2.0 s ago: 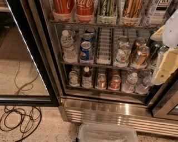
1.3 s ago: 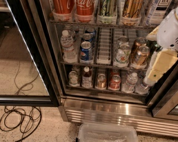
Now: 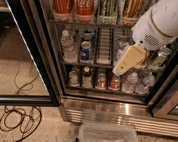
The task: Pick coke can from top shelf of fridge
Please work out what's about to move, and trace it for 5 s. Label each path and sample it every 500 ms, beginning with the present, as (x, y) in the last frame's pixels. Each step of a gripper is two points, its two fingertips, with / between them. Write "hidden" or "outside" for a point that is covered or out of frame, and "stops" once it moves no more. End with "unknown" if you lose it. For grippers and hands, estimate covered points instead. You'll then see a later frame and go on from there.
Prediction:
robot gripper with yellow fingers: (115, 72)/(132, 29) (102, 63)/(125, 22) (87, 55)/(116, 15) (72, 47)/(107, 9) (66, 41)/(103, 7) (58, 40)/(100, 11) (58, 37)/(105, 12) (56, 29)/(107, 4) (56, 27)/(107, 3) (58, 24)/(111, 3) (52, 25)/(103, 5)

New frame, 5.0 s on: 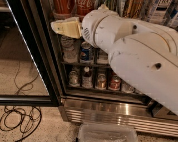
robot gripper with yellow fingers: (52, 25)/(103, 5) (48, 26)/(97, 7) (53, 26)/(104, 10) (55, 28)/(107, 16) (40, 26)/(91, 16) (30, 20)/(81, 13) (24, 16)/(76, 11) (24, 15)/(77, 10) (27, 14)/(81, 7) (32, 13)/(88, 3) (40, 14)/(95, 1)

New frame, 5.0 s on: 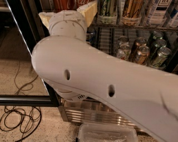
robot gripper with yellow fingers: (40, 14)/(95, 1) (41, 10)/(95, 0) (48, 8)/(95, 0) (54, 8)/(95, 1) (59, 8)/(95, 2) (58, 6)/(92, 1) (57, 4)/(90, 0) (61, 2)/(91, 0) (68, 0)/(97, 0) stops

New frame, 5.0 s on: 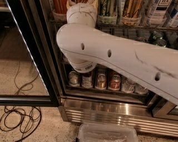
red Coca-Cola can: (85, 7) hidden hidden hidden hidden hidden hidden hidden hidden (77, 17) (75, 21)
robot gripper with yellow fingers: (70, 0)/(97, 0) (70, 0)/(95, 0) (71, 0)/(93, 0) (72, 0)/(91, 0) (73, 0)/(91, 0) (71, 0)/(91, 0) (70, 0)/(92, 0) (68, 1)/(91, 1) (65, 5)/(89, 3) (63, 8)/(87, 5) (61, 11)/(85, 9)

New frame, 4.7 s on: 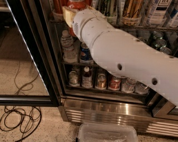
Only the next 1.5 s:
red Coca-Cola can: (77, 17) (73, 23) (70, 30) (67, 37)
robot gripper with yellow fingers: (63, 8)/(87, 5) (59, 13)/(83, 11) (56, 19)/(80, 17) (52, 26)/(78, 23)

